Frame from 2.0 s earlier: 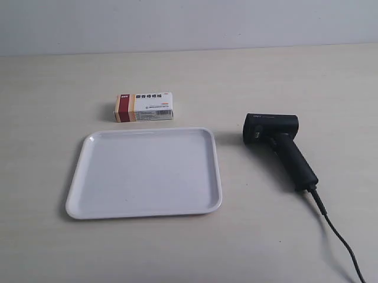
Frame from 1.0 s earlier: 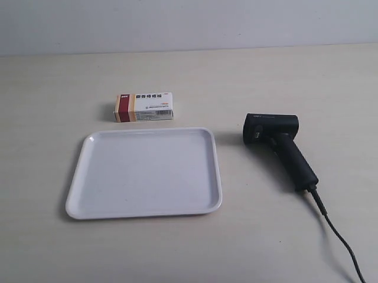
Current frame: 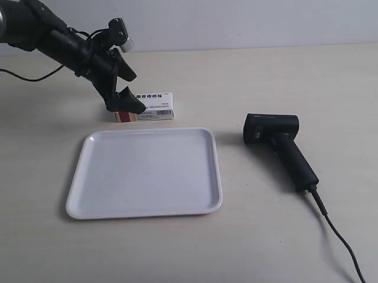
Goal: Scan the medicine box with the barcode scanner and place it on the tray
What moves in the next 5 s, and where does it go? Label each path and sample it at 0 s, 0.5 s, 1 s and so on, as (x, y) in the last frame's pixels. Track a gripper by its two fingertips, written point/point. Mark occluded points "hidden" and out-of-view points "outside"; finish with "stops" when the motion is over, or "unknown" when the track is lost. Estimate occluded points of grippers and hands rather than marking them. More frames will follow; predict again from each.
white and red medicine box: (144, 107) (144, 107) (142, 58) (122, 104) (121, 104) (123, 108) (125, 114) (124, 124) (122, 131) (124, 129) (126, 128)
black barcode scanner: (282, 147) (282, 147) (282, 147) (282, 147) (282, 147) (280, 147) (284, 141) (290, 128) (293, 122) (291, 124) (288, 126)
robot's left gripper: (134, 79)/(143, 111) (142, 96)/(149, 119) (145, 51)/(144, 73) (128, 94)/(125, 123) (126, 93)/(126, 122) (128, 93)/(127, 122) (130, 104)/(129, 131) (131, 114)/(127, 142) (128, 119)/(125, 146) (134, 122)/(128, 149) (133, 117)/(129, 144)
robot's right gripper: outside outside outside outside (277, 126)/(310, 125) (260, 146)/(298, 143) (277, 144)/(308, 139) (273, 127)/(304, 115) (274, 129)/(304, 116) (283, 128)/(313, 114) (279, 133)/(308, 118)

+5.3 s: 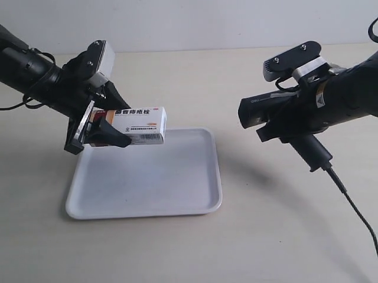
white and red medicine box: (128, 127) (134, 135) (140, 143) (146, 152) (146, 154) stops
black barcode scanner: (286, 127) (282, 135) (278, 143) (274, 150) stops
robot's left gripper: (134, 118)/(130, 144) (134, 117)/(130, 143) (139, 136)/(137, 160) (148, 142)/(148, 167) (143, 117)/(147, 157) (118, 55)/(120, 57) (37, 135)/(40, 137) outside outside outside outside
robot's right gripper: (268, 129)/(295, 116) (268, 132)/(296, 119) (258, 153)/(284, 143) (256, 152)/(284, 144) (265, 110)/(313, 99) (369, 20)/(369, 20) outside stops

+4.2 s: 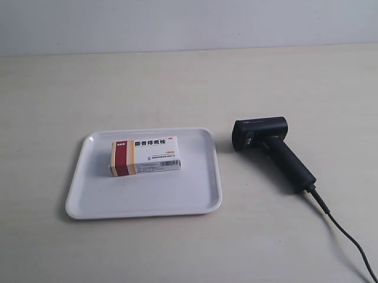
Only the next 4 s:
robot's right gripper: outside outside outside outside (373, 155)/(374, 155) outside outside stops

